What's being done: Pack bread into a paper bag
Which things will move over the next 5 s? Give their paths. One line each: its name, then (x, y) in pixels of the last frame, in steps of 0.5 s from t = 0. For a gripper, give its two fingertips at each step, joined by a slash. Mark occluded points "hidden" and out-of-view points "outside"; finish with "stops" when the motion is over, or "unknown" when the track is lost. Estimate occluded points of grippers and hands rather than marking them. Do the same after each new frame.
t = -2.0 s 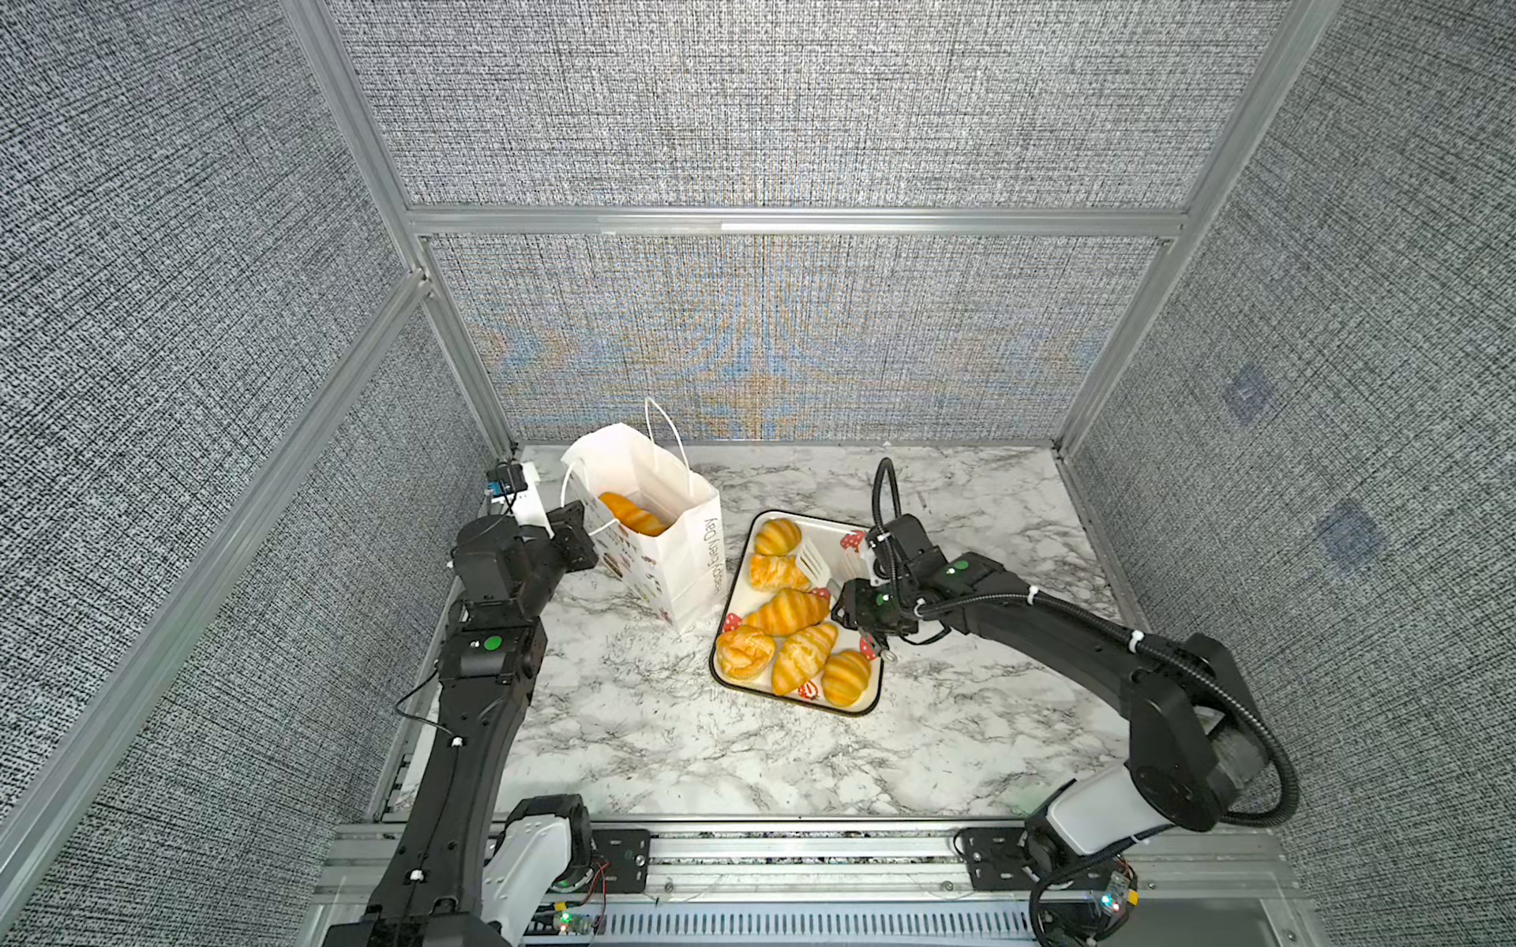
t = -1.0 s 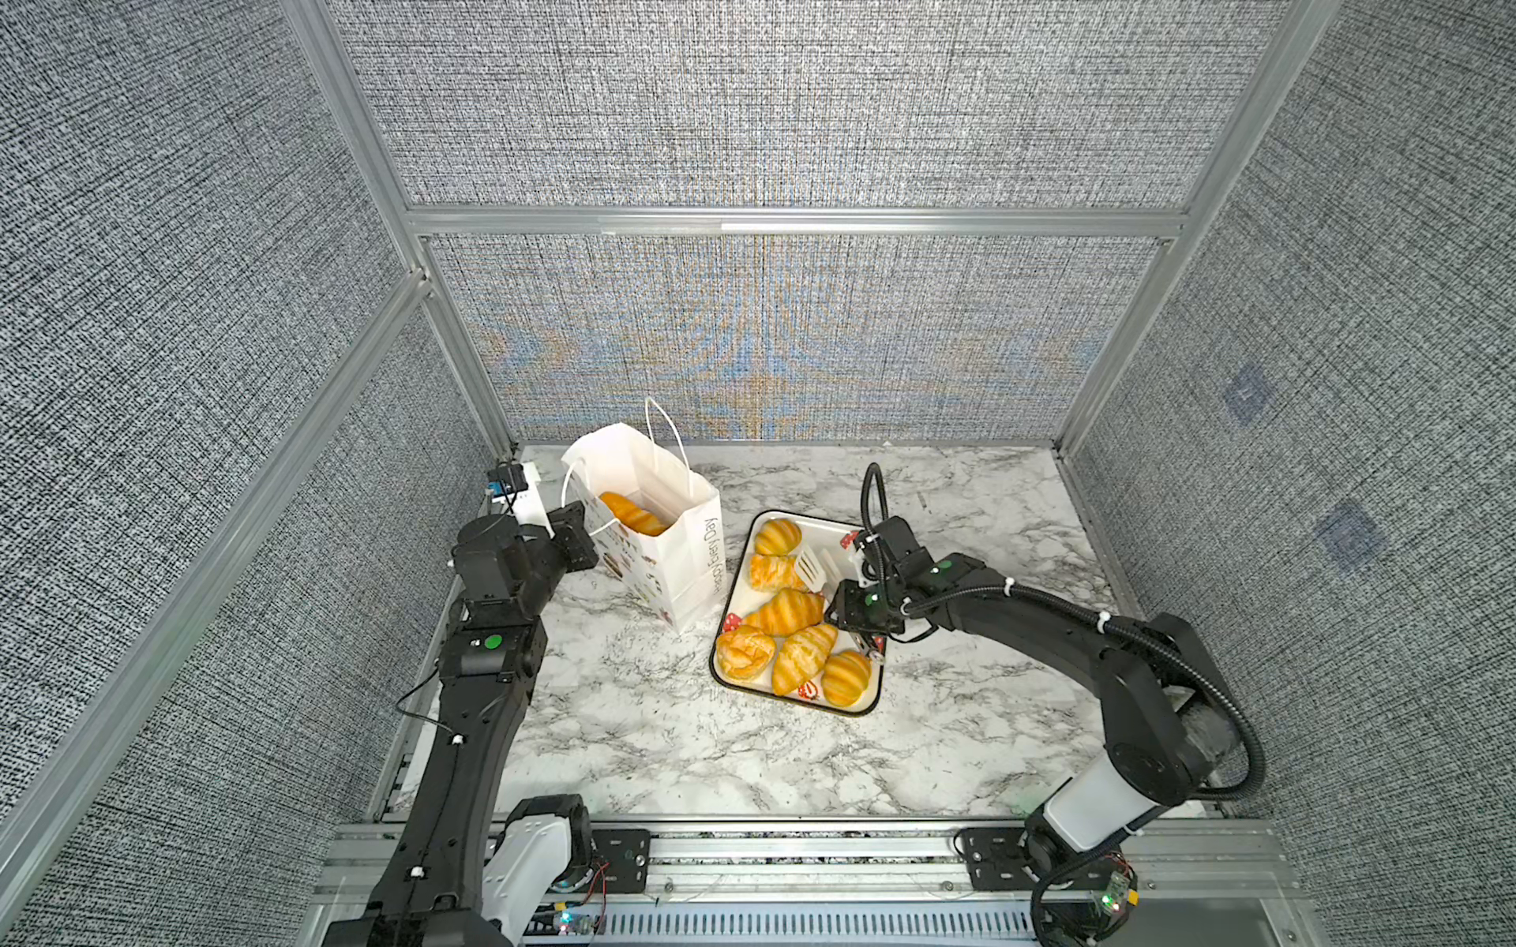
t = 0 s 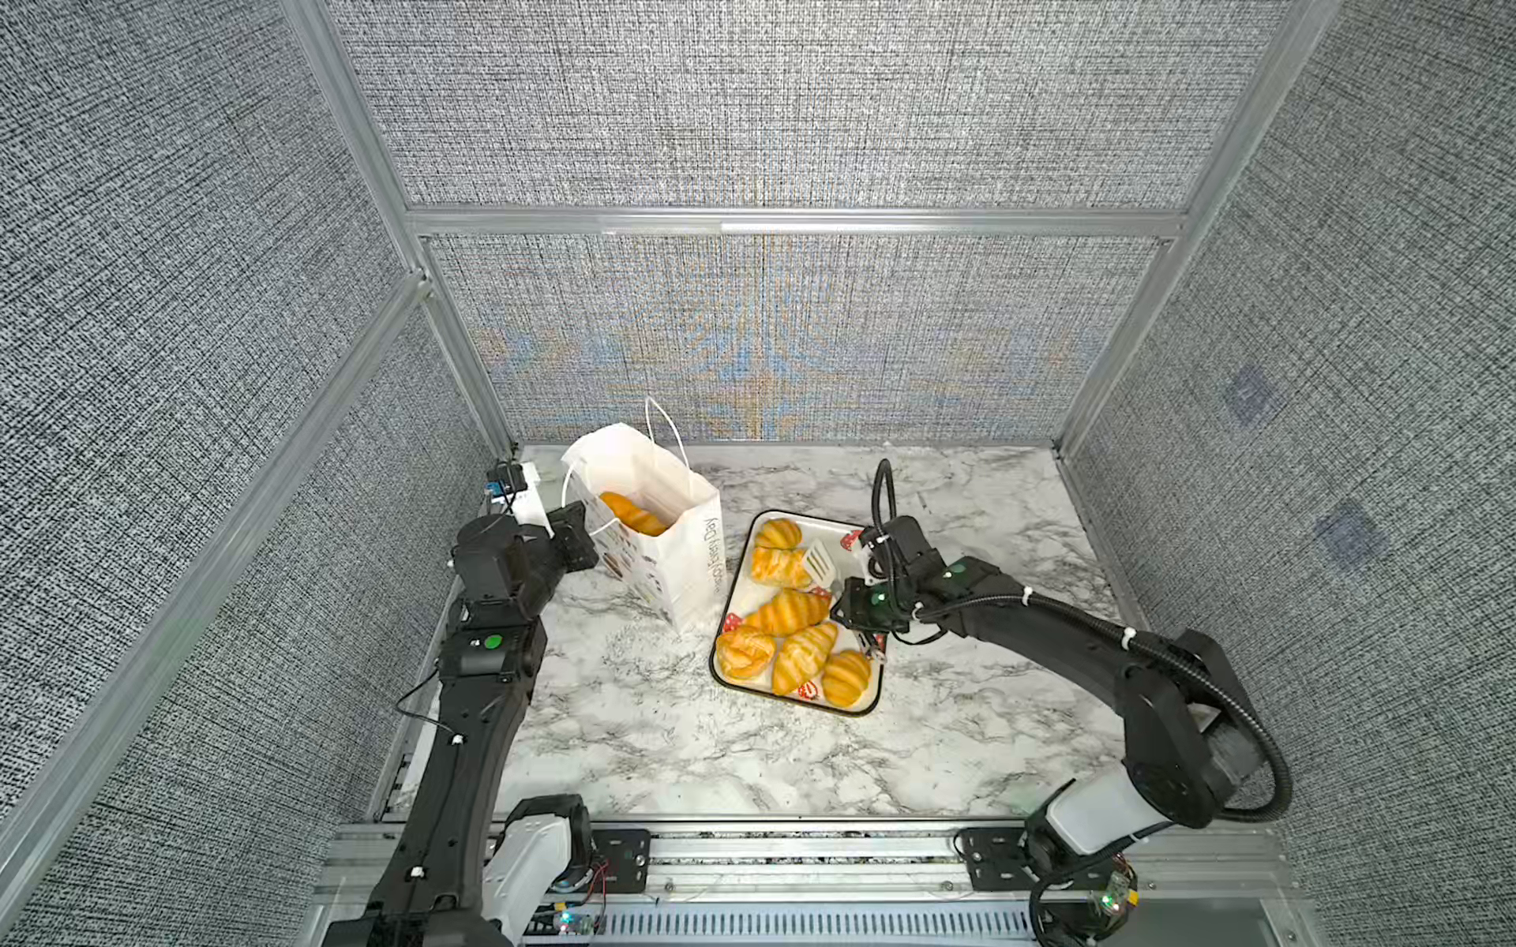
long ridged yellow bread: (779, 566) (785, 535) (790, 503) (767, 479) (736, 457) (691, 451) (661, 458) (649, 473) (651, 483) hidden hidden
tongs with white slotted tips: (841, 594) (851, 571) (860, 547) (846, 531) (826, 517) (787, 508) (759, 510) (744, 521) (744, 527) (746, 529) (764, 518)
robot's right gripper: (833, 615)/(842, 616) (843, 597)/(852, 599) (850, 570)/(859, 572) (851, 549)/(860, 550) (819, 539)/(827, 539) (773, 527)/(781, 526) (737, 534)/(745, 533) (728, 542)/(736, 541) (729, 550)/(738, 550) (729, 549)/(744, 549) (736, 542)/(752, 542)

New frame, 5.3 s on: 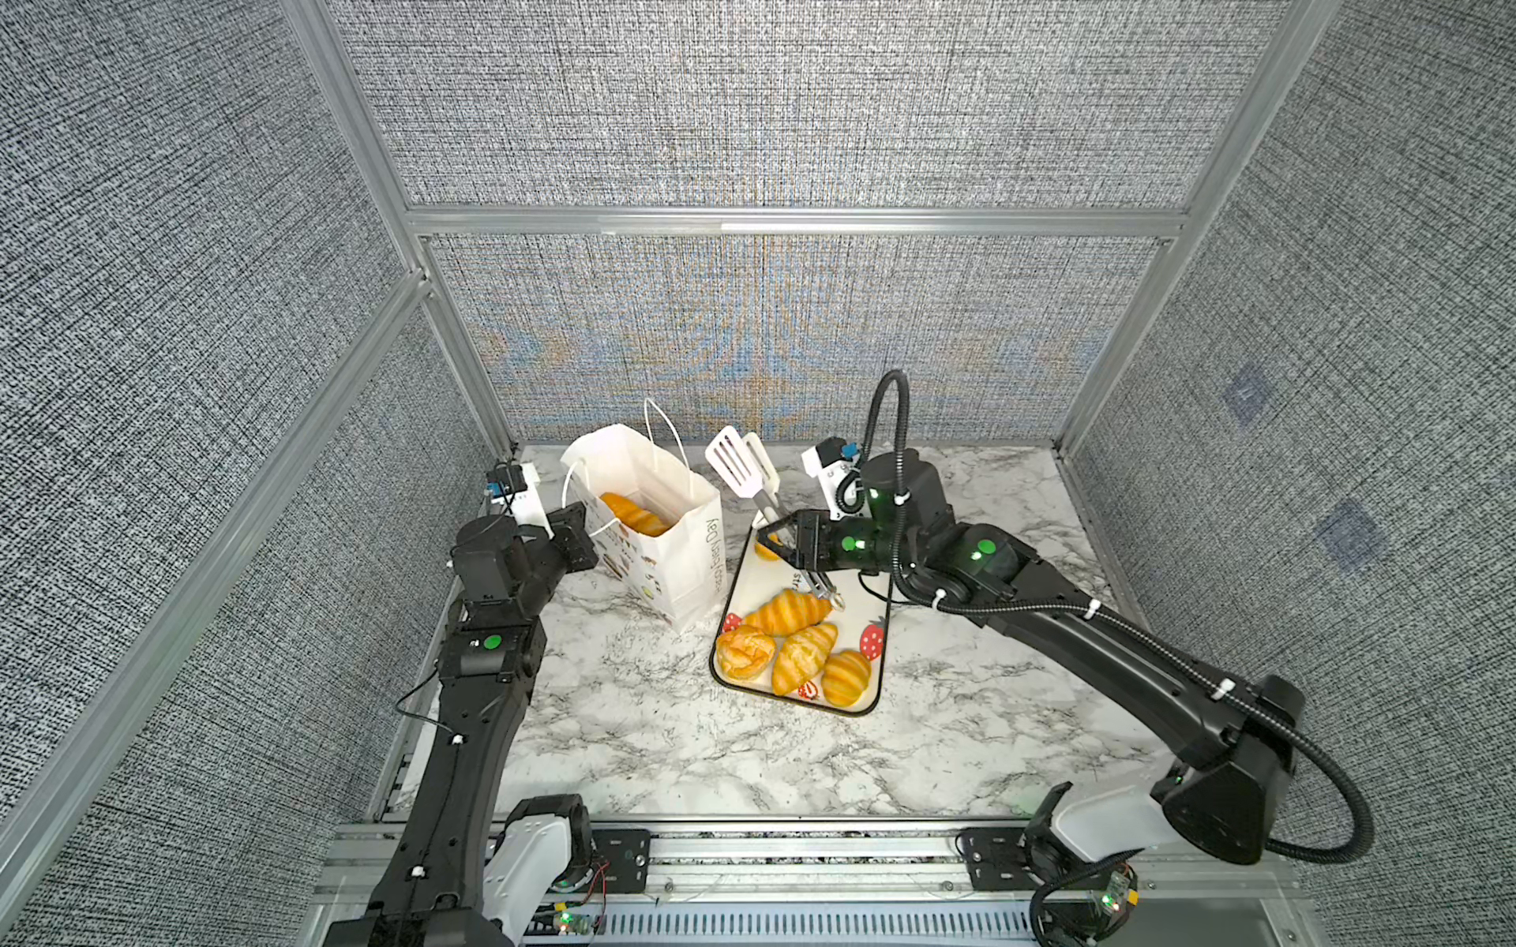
tongs with white slotted tips: (777, 511) (834, 504) (838, 518) (836, 526) (826, 535) (810, 540) (801, 546) stops
robot's right gripper: (761, 533)/(778, 533) (817, 528)/(839, 531) (823, 541)/(847, 547) (819, 550)/(846, 555) (815, 559)/(843, 563) (802, 562)/(833, 564) (791, 568)/(826, 567) (787, 573)/(822, 571) stops

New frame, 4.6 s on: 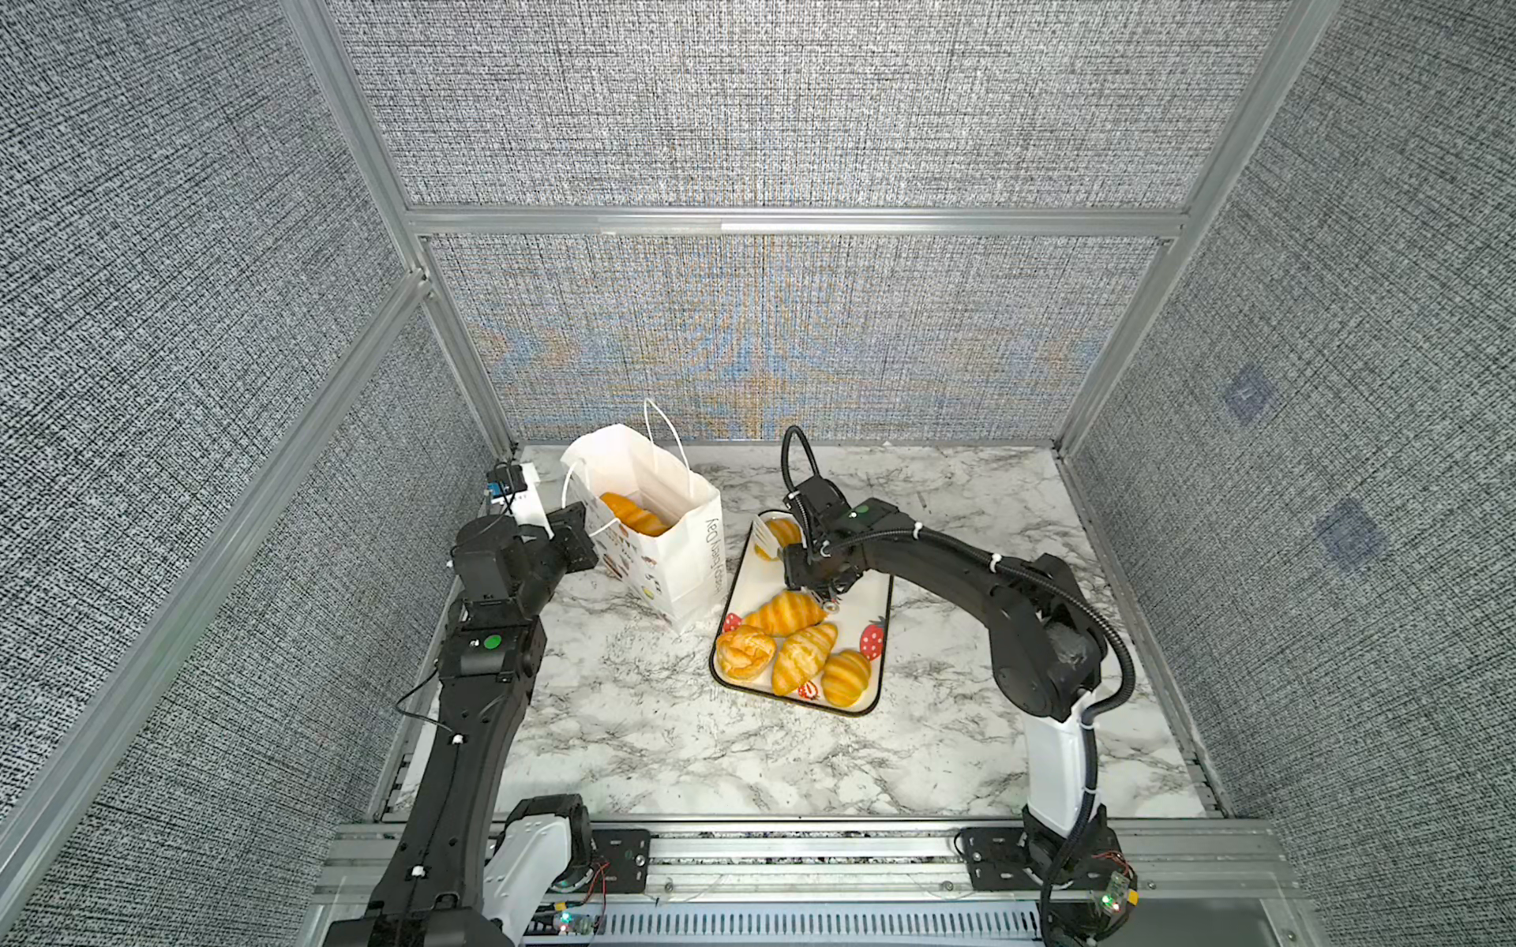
round striped bread roll: (777, 540) (779, 538) (783, 525) (783, 504) (779, 482) (751, 465) (693, 459) (657, 469) (657, 482) stops
tongs with white slotted tips: (796, 554) (800, 556) (808, 548) (817, 535) (822, 522) (807, 513) (760, 511) (724, 517) stops
robot's right gripper: (788, 579)/(819, 576) (797, 578)/(817, 577) (806, 570)/(825, 569) (808, 556)/(828, 555) (816, 546)/(837, 544) (803, 538)/(822, 534) (748, 535)/(767, 528) (713, 542)/(732, 533) stops

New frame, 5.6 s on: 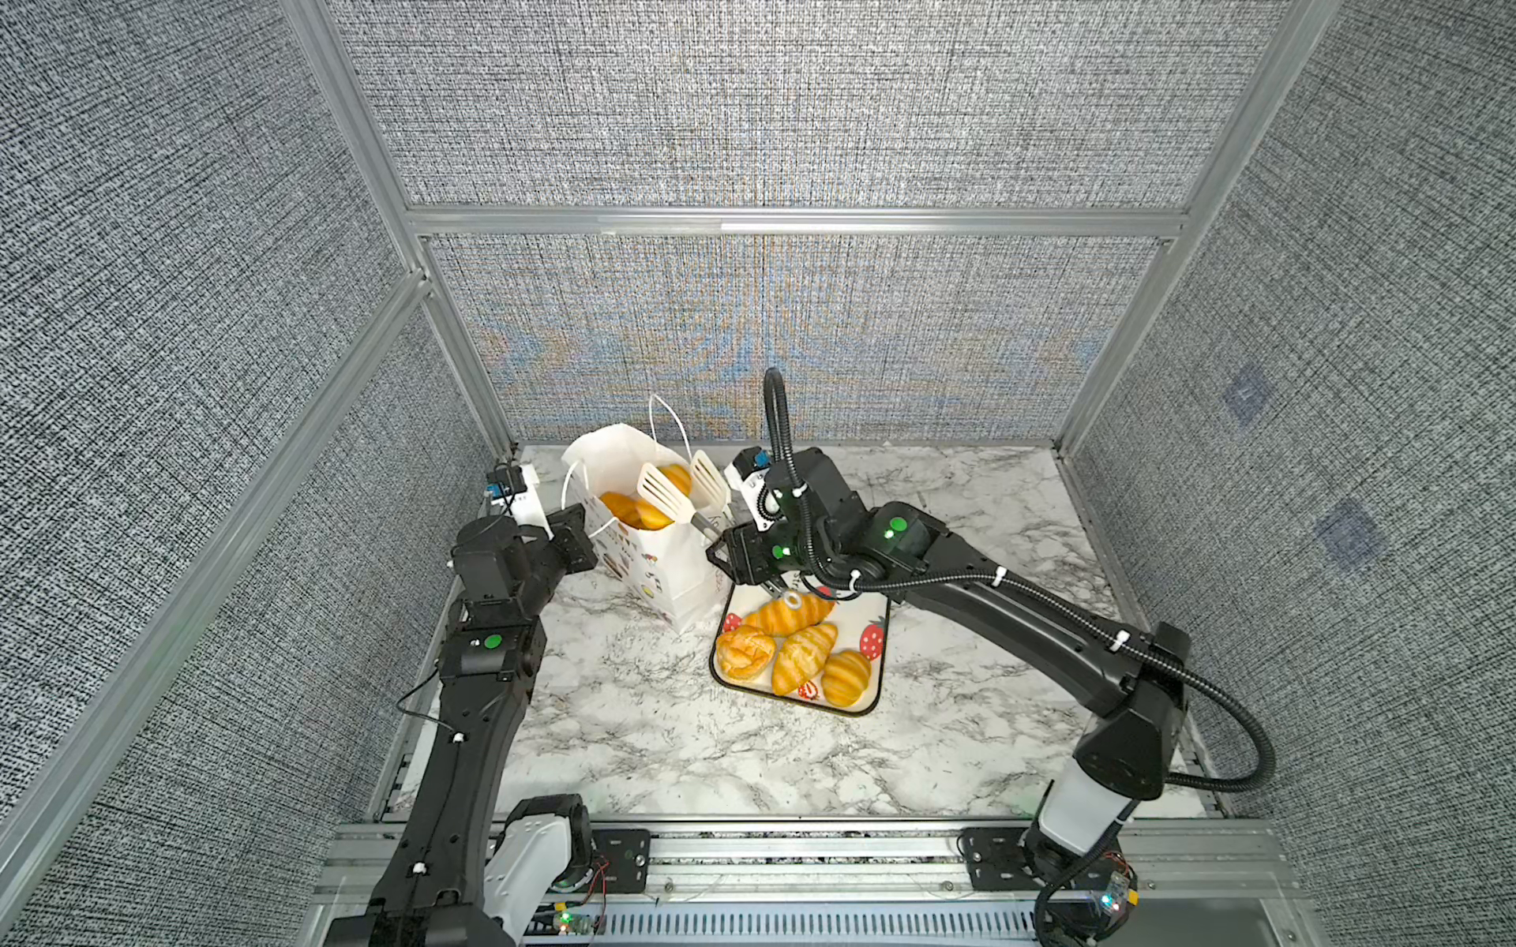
tongs with white slotted tips: (723, 526) (727, 521) (765, 525) (814, 561) (849, 602) (867, 640) (874, 674) (874, 695) stops
robot's right gripper: (711, 551)/(741, 540) (715, 548)/(747, 536) (746, 547)/(779, 537) (804, 588)/(839, 583) (834, 626)/(869, 623) (855, 672)/(891, 672) (867, 711)/(904, 711) (866, 728)/(903, 727) (867, 734)/(902, 732) (868, 735)/(901, 732) (880, 732)/(904, 730)

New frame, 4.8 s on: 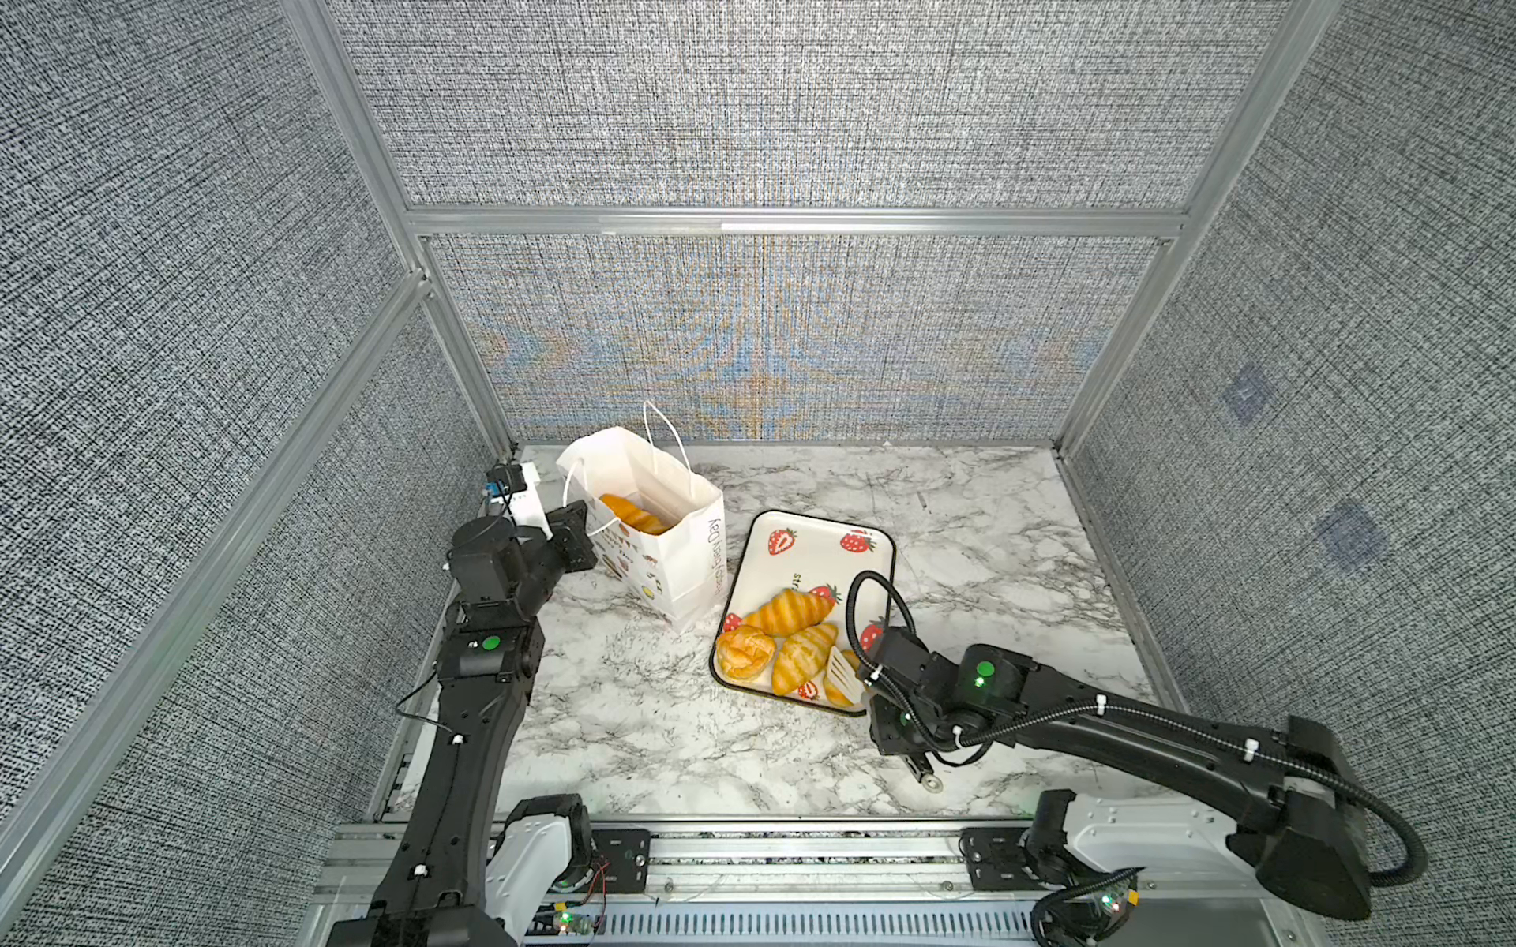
round striped bread roll: (848, 677) (849, 644) (850, 611) (810, 556) (765, 504) (724, 489) (696, 487) (668, 485) (665, 495) (668, 502) hidden
tongs with white slotted tips: (879, 708) (882, 679) (886, 651) (852, 601) (815, 556) (779, 538) (751, 534) (723, 530) stops
robot's right gripper: (874, 734)/(900, 732) (885, 719)/(909, 718) (878, 675)/(901, 675) (848, 621)/(871, 619) (803, 580)/(825, 577) (753, 558)/(774, 552) (713, 552)/(734, 546) (713, 554)/(735, 548) (710, 565)/(731, 559) stops

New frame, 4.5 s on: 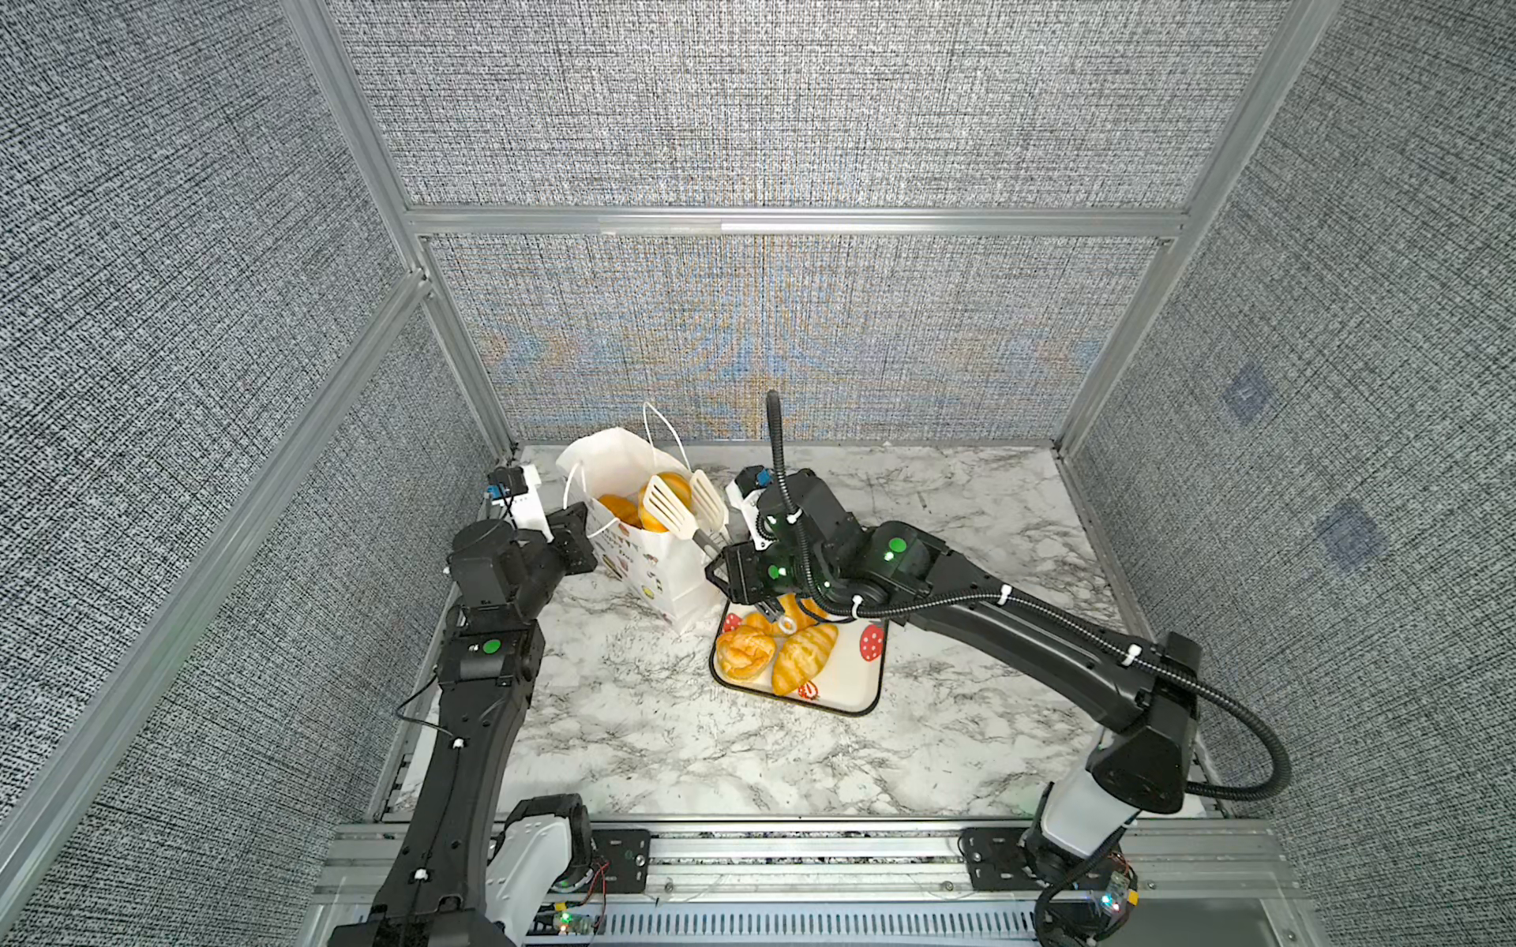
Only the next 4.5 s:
tongs with white slotted tips: (720, 542) (725, 537) (736, 531) (774, 544) (812, 572) (836, 604) (841, 629) (845, 655) (848, 675) (850, 681)
robot's right gripper: (709, 569)/(737, 562) (709, 568)/(739, 560) (722, 558)/(753, 550) (758, 563)/(791, 555) (798, 597)/(831, 591) (818, 637)/(851, 633) (827, 675)/(859, 675) (836, 700)/(867, 701) (830, 706)/(861, 708) (834, 712)/(864, 716)

